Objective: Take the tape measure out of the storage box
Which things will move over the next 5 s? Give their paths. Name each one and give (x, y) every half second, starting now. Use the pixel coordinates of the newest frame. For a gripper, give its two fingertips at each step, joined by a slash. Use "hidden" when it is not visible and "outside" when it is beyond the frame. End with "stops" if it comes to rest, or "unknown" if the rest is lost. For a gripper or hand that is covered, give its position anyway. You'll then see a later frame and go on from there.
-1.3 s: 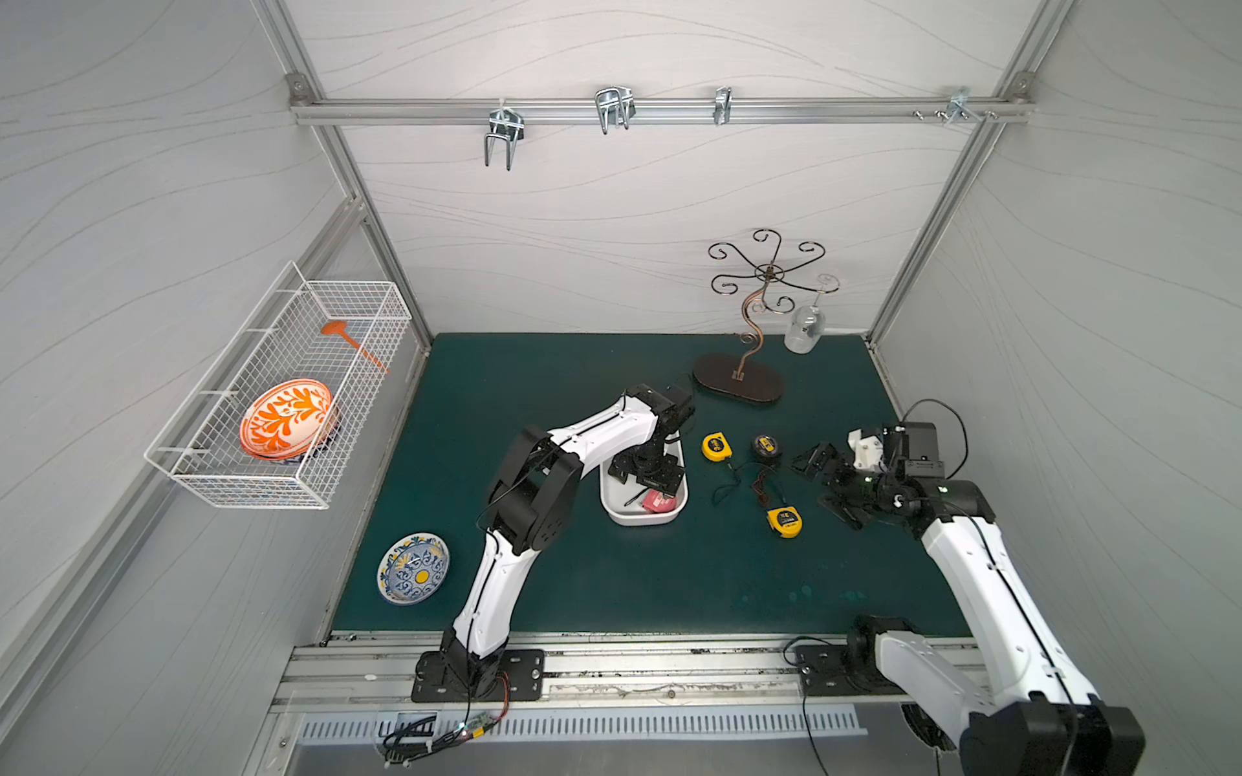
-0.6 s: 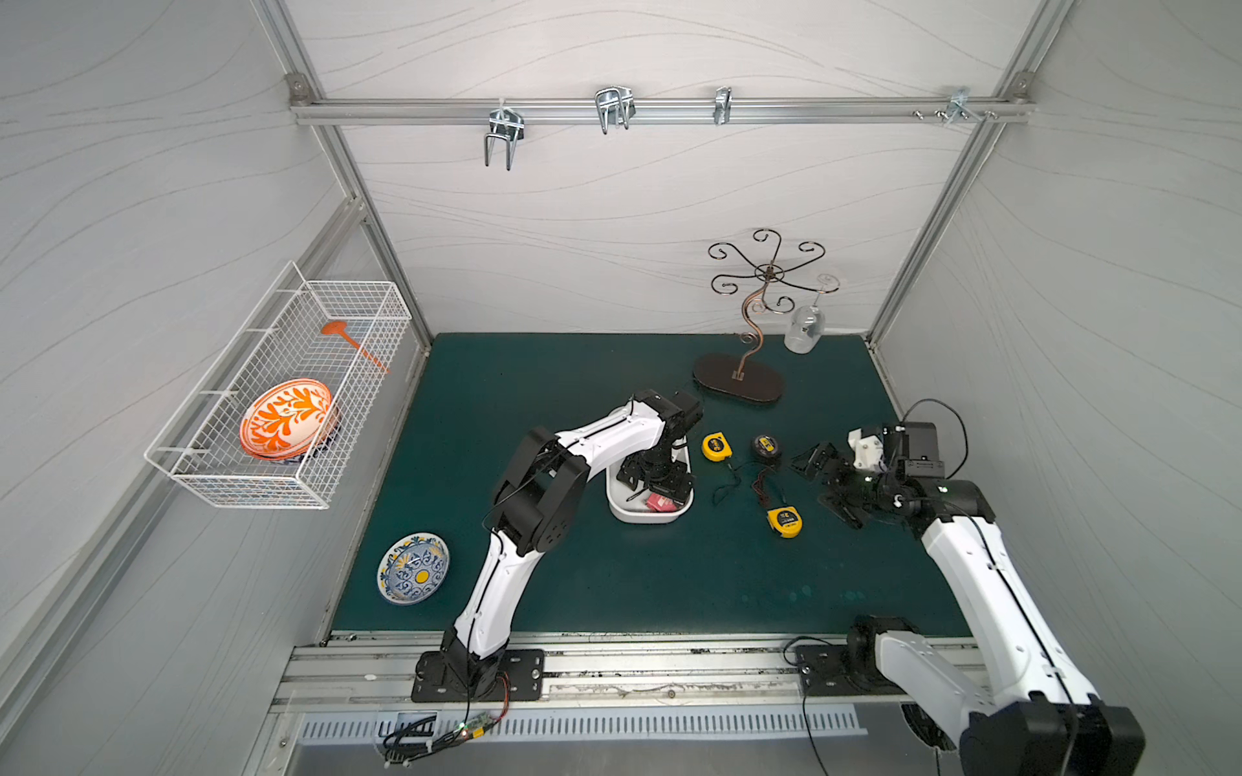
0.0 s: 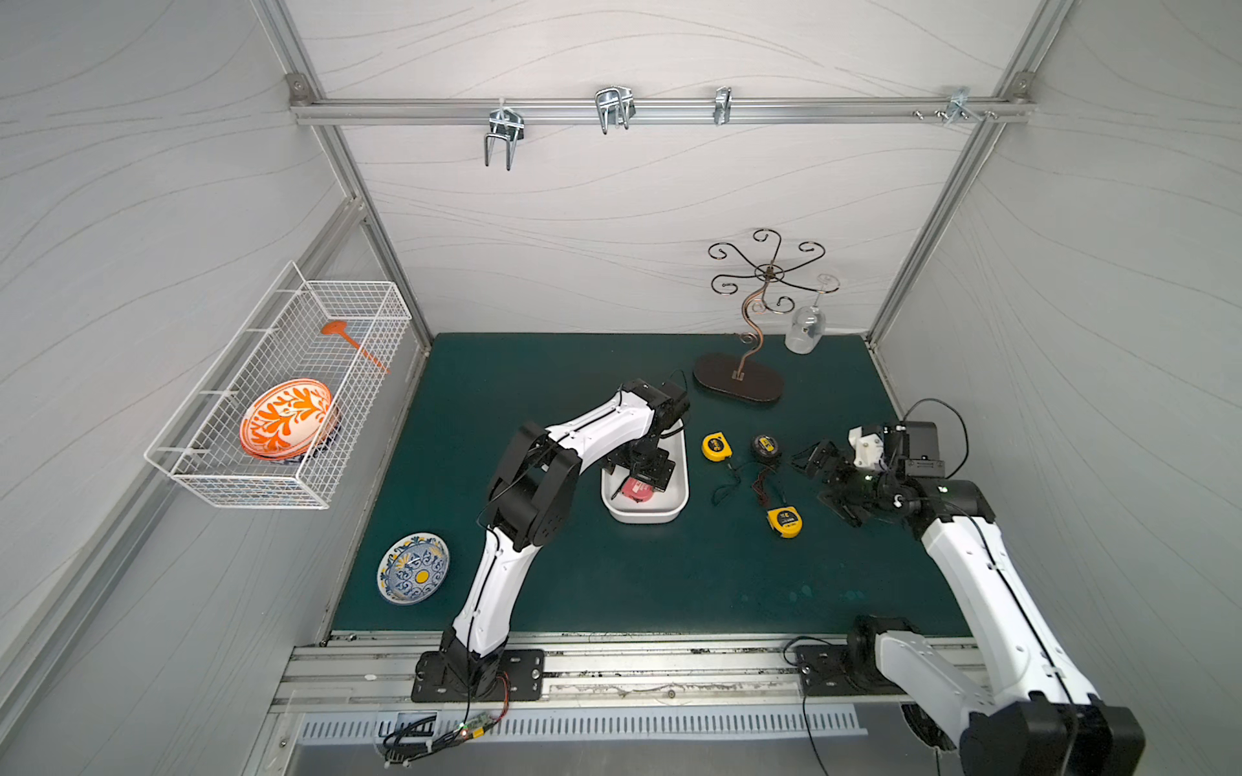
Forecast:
pink tape measure: (637, 487) (639, 485) (639, 485) (639, 485) (638, 475) (641, 434) (661, 423) (676, 427) (686, 433) (689, 433) (703, 448)
left gripper: (613, 473)/(662, 487) (617, 479)/(666, 493) (619, 479)/(666, 493) (624, 483)/(657, 493) (624, 475)/(655, 482) (624, 439)/(656, 435) (648, 436)/(674, 412) (664, 444)/(688, 413) (673, 451)/(697, 418) (672, 455)/(700, 414) (661, 450)/(692, 401)
right gripper: (796, 464)/(817, 446) (796, 464)/(817, 446) (796, 464)/(817, 446) (796, 464)/(817, 446) (780, 461)/(800, 441) (742, 461)/(753, 436) (713, 465)/(721, 434) (698, 455)/(707, 426) (688, 448)/(698, 424) (689, 443)/(698, 425) (703, 457)/(713, 441)

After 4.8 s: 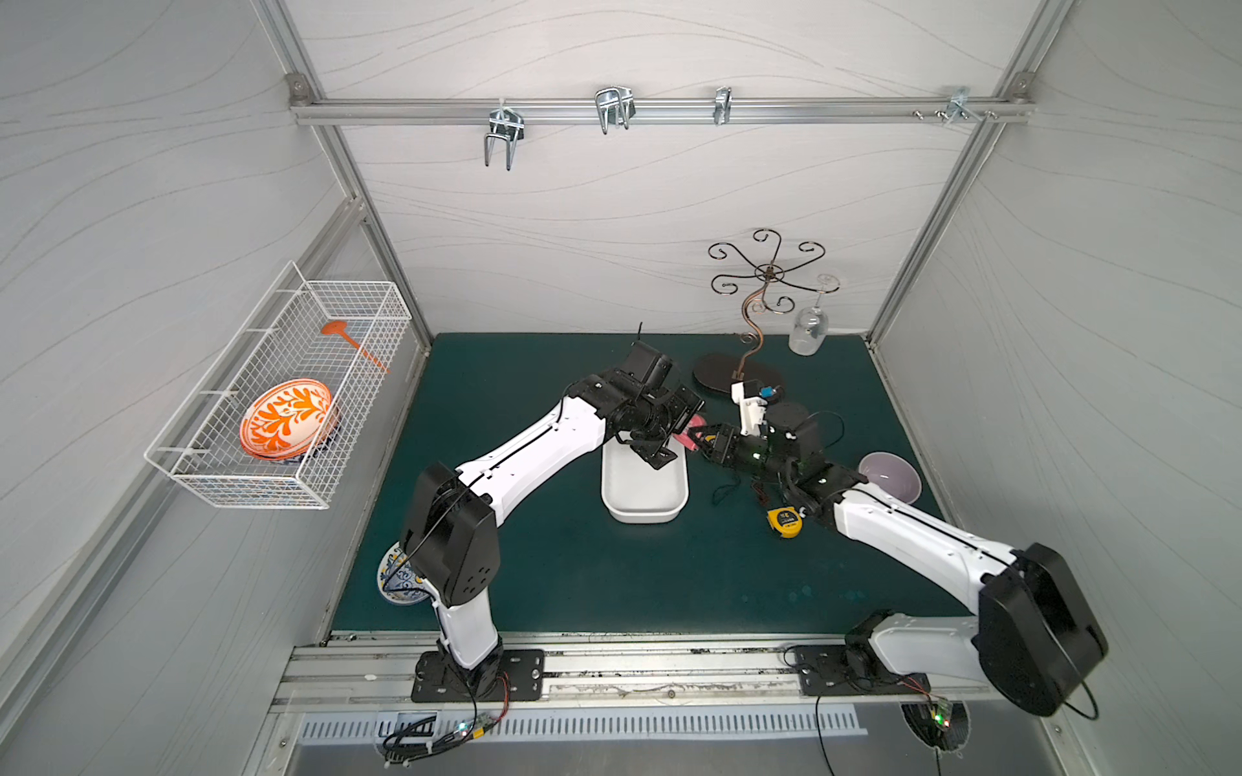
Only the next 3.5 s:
pink tape measure: (693, 431) (722, 482) (730, 524) (731, 543) stops
left gripper: (668, 462)/(702, 402) (649, 425)/(672, 399) (633, 424)/(651, 407) (627, 429)/(645, 413) (618, 435)/(629, 415) (586, 451)/(589, 423) (551, 476)/(551, 449) (538, 484)/(538, 460)
right gripper: (693, 440)/(702, 425) (723, 490)/(733, 474) (732, 530)/(742, 515) (733, 544)/(743, 526) (746, 515)/(757, 493) (765, 472)/(772, 449) stops

